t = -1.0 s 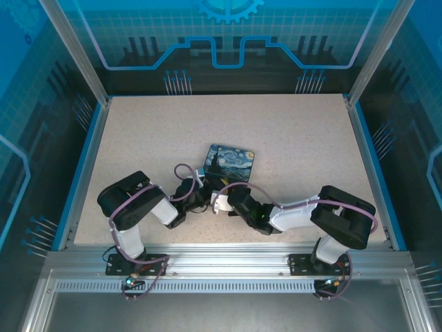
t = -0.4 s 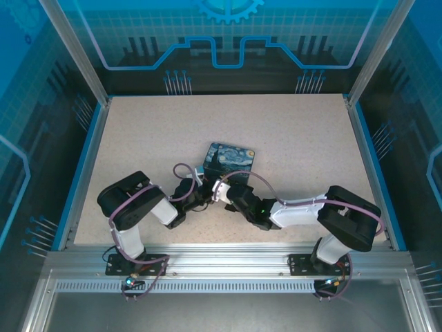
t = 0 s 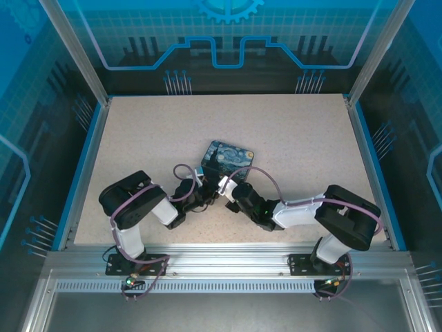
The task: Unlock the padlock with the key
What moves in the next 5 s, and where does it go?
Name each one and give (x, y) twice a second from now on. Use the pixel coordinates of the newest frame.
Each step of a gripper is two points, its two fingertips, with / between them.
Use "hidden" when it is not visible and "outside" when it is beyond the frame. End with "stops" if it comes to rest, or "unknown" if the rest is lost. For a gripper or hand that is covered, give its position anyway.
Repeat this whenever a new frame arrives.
robot's left gripper: (226, 183)/(226, 182) (220, 193)/(223, 187) (208, 189)/(213, 183) (181, 173)/(194, 165) (190, 165)/(206, 159) (205, 158)/(218, 154) (204, 164)/(216, 160) (202, 169)/(213, 165) stops
robot's right gripper: (229, 187)/(229, 187) (230, 189)/(230, 189) (230, 190)/(230, 190) (233, 189)/(233, 189) (236, 190)/(236, 190) (241, 190)/(247, 191) (236, 186)/(247, 185) (230, 184)/(241, 183) (227, 180)/(235, 179) (230, 180)/(236, 179) (233, 180)/(236, 180)

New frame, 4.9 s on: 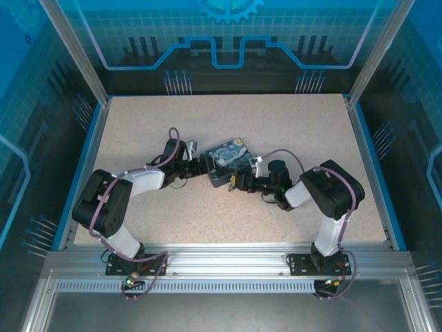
small blue padlock: (233, 184) (234, 184) (234, 183) (241, 177) (252, 176) (249, 192) (246, 207) (244, 216) stops
small silver key: (231, 190) (231, 190) (232, 189) (238, 182) (249, 182) (248, 198) (247, 213) (246, 223) stops
robot's left gripper: (201, 169)/(213, 166) (201, 170)/(213, 166) (200, 171)/(211, 167) (199, 171)/(211, 167) (193, 159)/(210, 155) (169, 151)/(190, 150) (162, 165)/(183, 164) (160, 166)/(181, 164) (143, 166)/(168, 162) (131, 168)/(157, 164) (139, 161)/(163, 160)
robot's right gripper: (232, 180)/(236, 180) (235, 181)/(236, 181) (238, 179)/(238, 179) (245, 174)/(245, 174) (256, 173)/(256, 173) (256, 199)/(256, 199) (246, 213)/(246, 213) (244, 205)/(250, 203) (276, 172)/(289, 170) (299, 177)/(326, 177) (290, 173)/(315, 169)

